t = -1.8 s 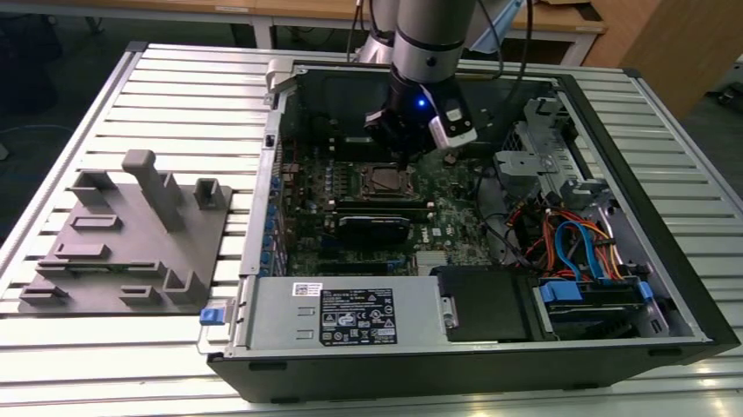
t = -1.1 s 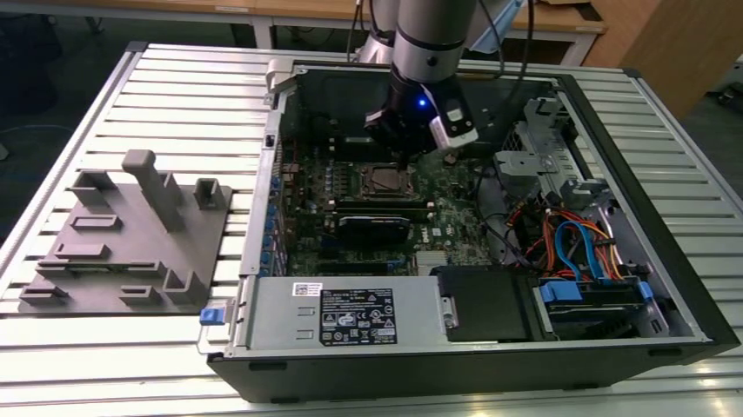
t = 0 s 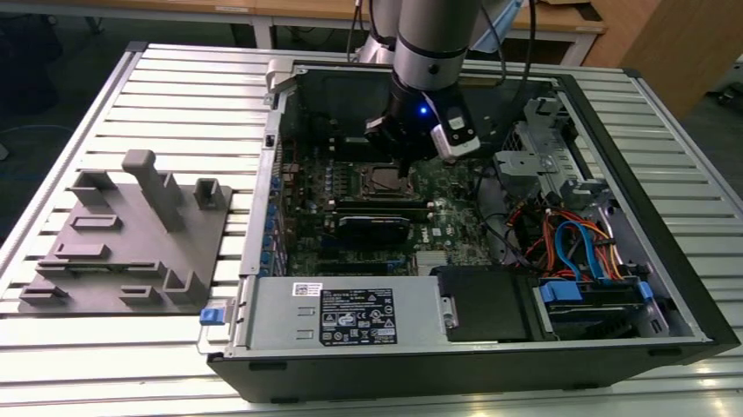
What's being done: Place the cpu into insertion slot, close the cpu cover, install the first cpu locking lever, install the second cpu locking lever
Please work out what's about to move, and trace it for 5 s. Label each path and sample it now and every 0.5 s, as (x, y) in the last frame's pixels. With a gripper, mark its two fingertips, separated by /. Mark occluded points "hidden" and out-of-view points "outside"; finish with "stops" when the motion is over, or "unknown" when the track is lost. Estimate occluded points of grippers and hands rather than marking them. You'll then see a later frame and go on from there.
gripper: (402, 180)/(402, 180) (402, 179)/(402, 179) (402, 177)/(402, 177) (403, 182)/(403, 182) (404, 187)/(403, 187) (402, 189)/(402, 189) (399, 189)/(399, 189) (399, 189)/(399, 189) (396, 191)/(396, 191) (387, 192)/(387, 192) (381, 192)/(381, 192)

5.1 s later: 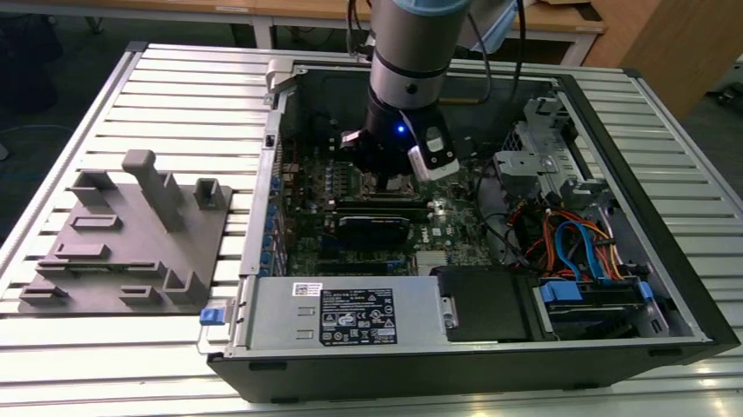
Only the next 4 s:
gripper: (381, 193)/(381, 193) (378, 196)/(378, 196) (373, 197)/(372, 197) (371, 199)/(371, 199) (369, 201)/(369, 201) (367, 202)/(367, 202) stops

